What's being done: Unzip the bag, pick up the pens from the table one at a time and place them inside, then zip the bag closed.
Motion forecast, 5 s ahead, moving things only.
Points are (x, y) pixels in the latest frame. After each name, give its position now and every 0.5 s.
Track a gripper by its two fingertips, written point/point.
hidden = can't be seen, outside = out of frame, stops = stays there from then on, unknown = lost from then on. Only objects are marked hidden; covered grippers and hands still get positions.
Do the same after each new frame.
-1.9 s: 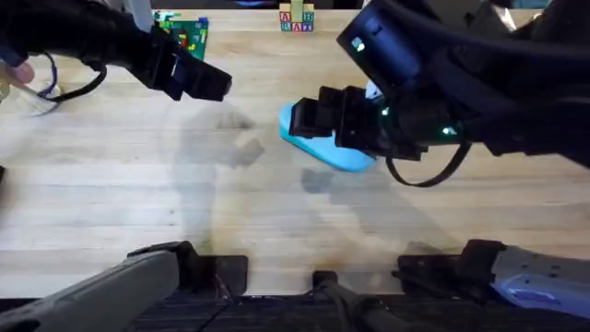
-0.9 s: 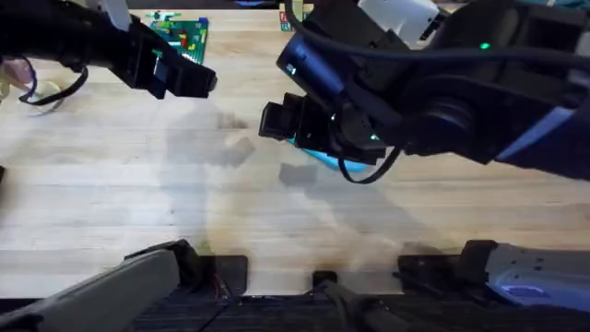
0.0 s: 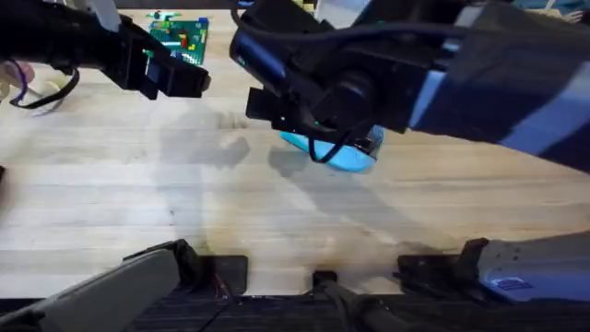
robot's right gripper: (276, 114)/(326, 126) (272, 119)/(319, 130) (276, 121)/(321, 131) (279, 114)/(323, 126) (278, 113)/(321, 125) (283, 109)/(323, 120) (292, 111)/(317, 118) (299, 113)/(310, 116) (304, 113)/(307, 114) stops

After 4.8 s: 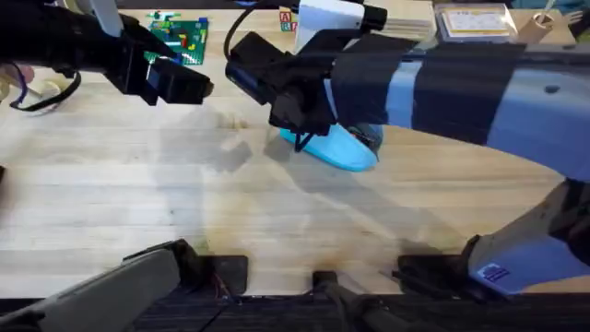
robot's left gripper: (177, 53)/(212, 80) (177, 54)/(212, 80) (181, 61)/(214, 85) (208, 72)/(229, 96) (229, 78)/(240, 101) (229, 64)/(241, 91) (235, 52)/(245, 87) (263, 65)/(268, 97) (279, 78)/(282, 108) (289, 86)/(290, 116) (291, 88)/(291, 119)

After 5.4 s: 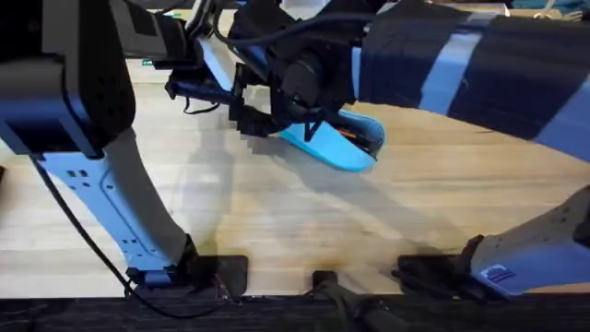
robot's left gripper: (291, 88)/(291, 119) (291, 90)/(291, 120) (291, 96)/(291, 111) (291, 104)/(291, 104) stops
robot's right gripper: (301, 110)/(301, 110) (301, 110)/(301, 110) (301, 110)/(301, 110) (301, 110)/(301, 110) (310, 112)/(310, 112) (323, 116)/(323, 116) (348, 120)/(348, 120) (369, 128)/(369, 128) (386, 118)/(386, 118) (410, 96)/(410, 96) (417, 125)/(424, 127)

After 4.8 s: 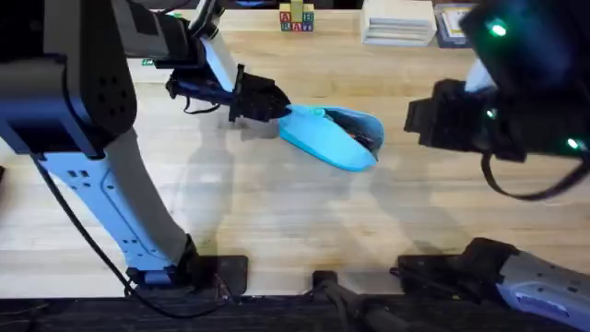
robot's right gripper: (420, 121)/(420, 121) (378, 114)/(433, 125) (323, 95)/(373, 109) (303, 88)/(348, 103) (297, 91)/(337, 108) (290, 95)/(328, 111) (280, 85)/(317, 102) (259, 79)/(294, 94) (275, 82)/(313, 89) (315, 101)/(356, 96) (340, 117)/(383, 104)

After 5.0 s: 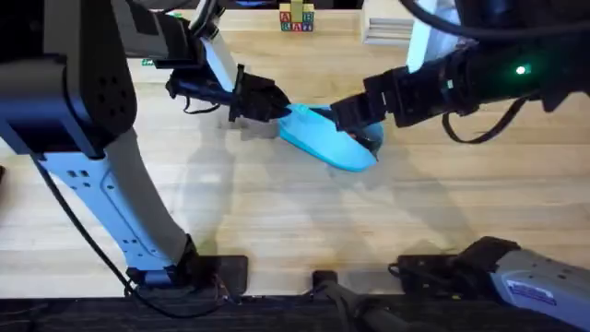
robot's right gripper: (340, 117)/(383, 104) (344, 122)/(384, 99) (340, 114)/(378, 81) (324, 102)/(356, 57) (307, 114)/(329, 62) (299, 123)/(313, 73) (296, 124)/(309, 77) (296, 128)/(309, 83) (294, 129)/(306, 90) (295, 124)/(305, 95) (297, 116)/(302, 103)

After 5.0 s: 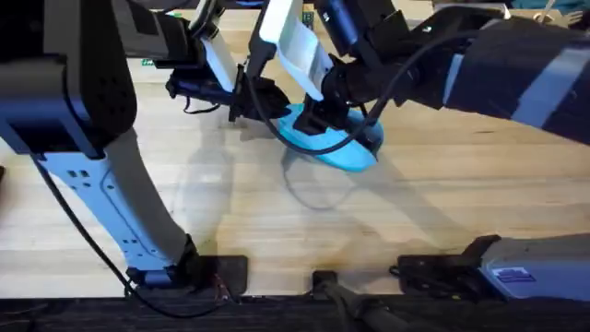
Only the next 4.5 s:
robot's right gripper: (297, 116)/(302, 103) (298, 114)/(301, 105) (297, 120)/(303, 100) (297, 122)/(303, 105) (295, 115)/(299, 104) (298, 114)/(300, 110) (300, 111)/(301, 111) (304, 109)/(304, 109) (314, 118)/(314, 118) (334, 125)/(334, 124)

